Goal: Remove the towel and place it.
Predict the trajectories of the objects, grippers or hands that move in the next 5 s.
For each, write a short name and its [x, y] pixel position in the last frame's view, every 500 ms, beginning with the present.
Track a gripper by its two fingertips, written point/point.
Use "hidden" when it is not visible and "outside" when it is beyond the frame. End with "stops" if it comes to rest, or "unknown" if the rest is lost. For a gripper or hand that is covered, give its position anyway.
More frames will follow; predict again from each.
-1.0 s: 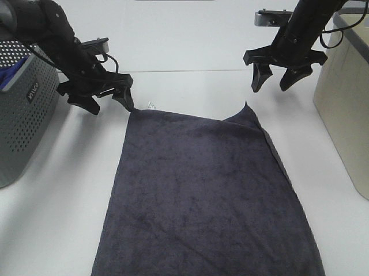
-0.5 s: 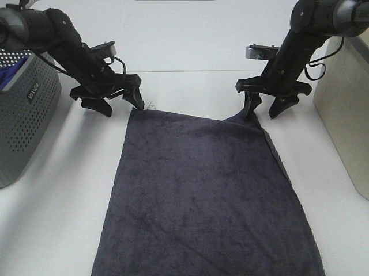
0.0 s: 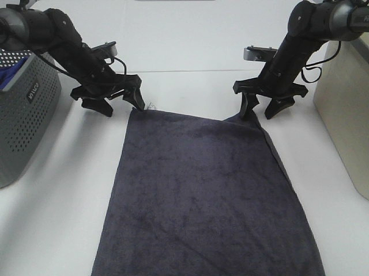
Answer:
dark grey towel: [205, 201] [205, 201] [205, 201] [204, 201] [205, 197] [204, 188] [200, 178] [199, 170] stops
left gripper: [110, 116]/[142, 110] [131, 117]/[164, 112] [141, 118]/[165, 114] [144, 119]/[157, 117] [146, 119]/[150, 117] [143, 108]/[147, 106] [152, 81]/[157, 77] [155, 64]/[160, 60] [156, 56]/[160, 52] [156, 57]/[160, 52] [156, 60]/[160, 56]
right gripper: [243, 118]/[268, 118] [234, 117]/[258, 118] [238, 118]/[253, 117] [245, 115]/[253, 115] [250, 102]/[254, 103] [251, 86]/[254, 87] [248, 63]/[251, 65] [235, 38]/[238, 43] [233, 26]/[236, 30] [232, 27]/[235, 32] [232, 33]/[235, 38]

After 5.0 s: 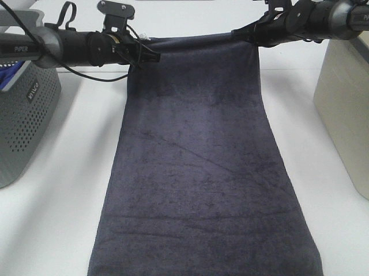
dark grey towel: [201, 168] [201, 175] [201, 177] [201, 180] stops
left gripper: [156, 60]/[160, 56] [156, 76]/[161, 72] [156, 79]/[160, 75] [158, 75]/[156, 64] [146, 46]/[148, 36] outside outside outside outside outside outside
right gripper: [232, 33]/[235, 38] [230, 48]/[232, 53] [232, 53]/[235, 57] [230, 57]/[239, 66] [240, 40]/[264, 43] outside outside outside outside outside outside

